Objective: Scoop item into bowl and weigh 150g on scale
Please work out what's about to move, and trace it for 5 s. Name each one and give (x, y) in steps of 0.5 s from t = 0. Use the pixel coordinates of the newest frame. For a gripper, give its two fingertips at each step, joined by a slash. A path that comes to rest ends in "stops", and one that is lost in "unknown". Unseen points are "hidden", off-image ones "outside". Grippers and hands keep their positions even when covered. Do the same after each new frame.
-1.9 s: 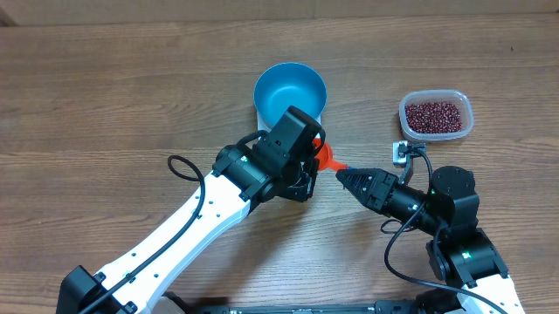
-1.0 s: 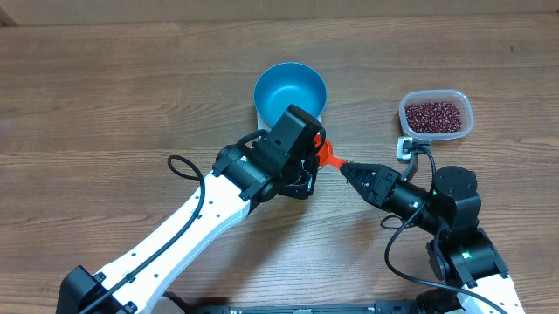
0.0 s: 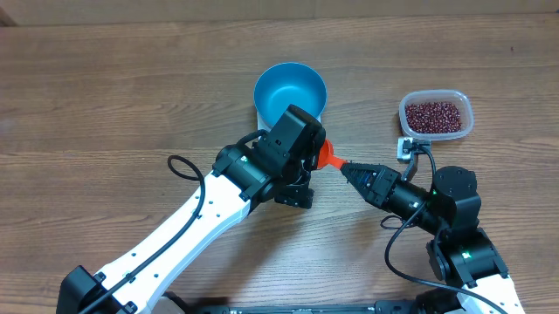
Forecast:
orange measuring scoop: (328, 156) (329, 158) (333, 166) (355, 173) (397, 184) (401, 183) stops
robot's left gripper: (311, 189)/(318, 143) (302, 194)/(314, 148) (265, 190)/(292, 150) (255, 184)/(296, 159) (244, 188)/(282, 170) (258, 178)/(258, 177) (267, 178)/(267, 178) (272, 178)/(273, 178) (281, 178)/(281, 178) (291, 166)/(291, 166) (293, 165)/(293, 165)
robot's right gripper: (344, 168)/(344, 168) (347, 170)/(347, 170) (351, 178)/(351, 178) (371, 184)/(371, 184) (405, 194)/(405, 194) (408, 194)/(408, 194) stops

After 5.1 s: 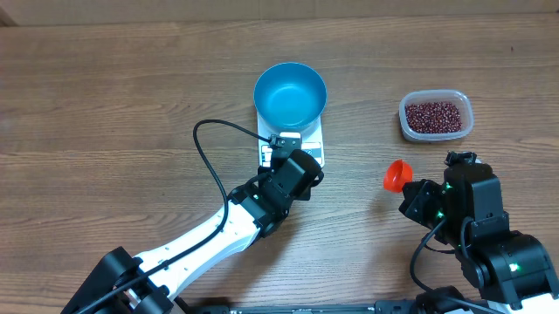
robot's left gripper: (292, 166)/(292, 166) (294, 163)/(295, 163) (293, 159)/(293, 159) (297, 161)/(297, 161) (298, 159)/(298, 159) (299, 158)/(299, 158) (296, 157)/(296, 157) stops

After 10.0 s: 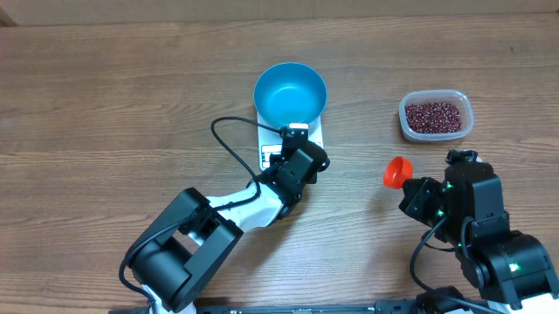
robot's left gripper: (298, 152)/(298, 152) (297, 152)/(297, 152) (297, 152)/(297, 152) (298, 151)/(298, 151) (290, 160)/(290, 160) (245, 167)/(288, 172) (237, 169)/(282, 190) (239, 171)/(283, 191) (228, 167)/(274, 187) stops

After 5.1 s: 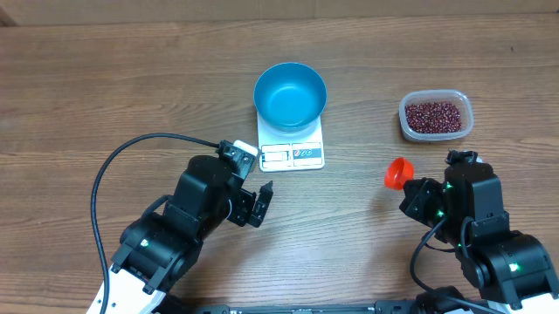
orange measuring scoop: (402, 176) (402, 176) (402, 176) (402, 176) (402, 176) (402, 176) (402, 174) (402, 169) stops

